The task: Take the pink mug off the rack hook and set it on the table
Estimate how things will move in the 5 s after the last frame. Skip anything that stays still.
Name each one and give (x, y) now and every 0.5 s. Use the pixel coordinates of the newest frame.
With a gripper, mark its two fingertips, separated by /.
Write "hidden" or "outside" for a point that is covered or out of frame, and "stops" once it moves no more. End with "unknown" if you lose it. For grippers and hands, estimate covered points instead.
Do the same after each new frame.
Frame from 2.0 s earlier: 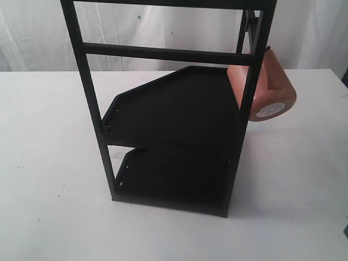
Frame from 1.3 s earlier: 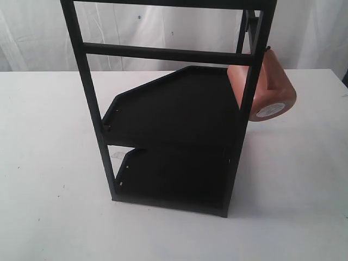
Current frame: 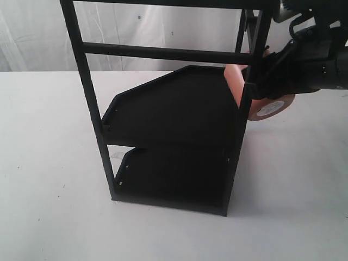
pink mug: (260, 85) (255, 81) (253, 79) (257, 66) (259, 62) (272, 61) (298, 76) (305, 115) (271, 151) (269, 170) (227, 204)
black shelf rack: (172, 115) (171, 113) (170, 113) (170, 113) (170, 113) (170, 113) (170, 113) (170, 113) (169, 113) (165, 112) (157, 112)
robot's right gripper: (246, 73)/(275, 58) (254, 65)/(267, 58) (257, 61)/(264, 57) (262, 46)/(270, 43) (266, 41)/(273, 37) (283, 42)/(290, 38) (321, 61)/(329, 59) (305, 106)/(314, 104) (276, 145)/(283, 142) (291, 162)/(298, 160) (246, 192)/(252, 186)

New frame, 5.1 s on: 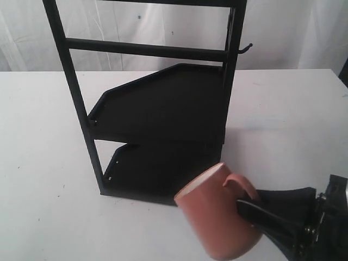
pink mug: (219, 211) (183, 222) (167, 208) (133, 237) (91, 251) (80, 248) (75, 251) (71, 243) (73, 218) (80, 201) (83, 202)
robot's right gripper: (239, 204)/(244, 197) (199, 216)/(202, 206) (191, 192)/(194, 184) (144, 243)/(146, 232) (96, 243)/(98, 233) (94, 243)/(97, 234) (97, 254)/(100, 246) (94, 237)/(97, 229) (91, 210)/(95, 202) (105, 196)/(108, 189) (108, 205)/(110, 198)

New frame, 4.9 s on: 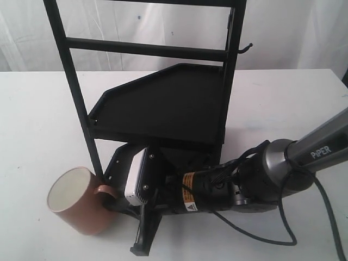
black shelf rack: (156, 111) (156, 111) (156, 111) (159, 111) (166, 112) (169, 116) stops
robot's right gripper: (109, 206)/(111, 198) (105, 211)/(110, 194) (100, 208)/(110, 181) (108, 217)/(118, 186) (118, 204)/(123, 186) (130, 189)/(131, 187) (128, 225)/(129, 222) (129, 197)/(130, 194) (190, 152)/(191, 151) (288, 173)/(290, 173) outside

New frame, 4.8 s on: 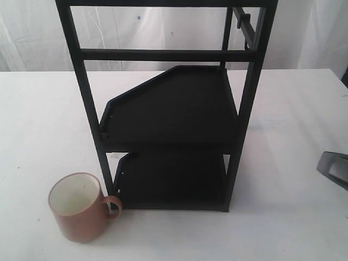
robot's right gripper: (328, 159)/(330, 159) outside outside outside outside outside outside outside outside stops

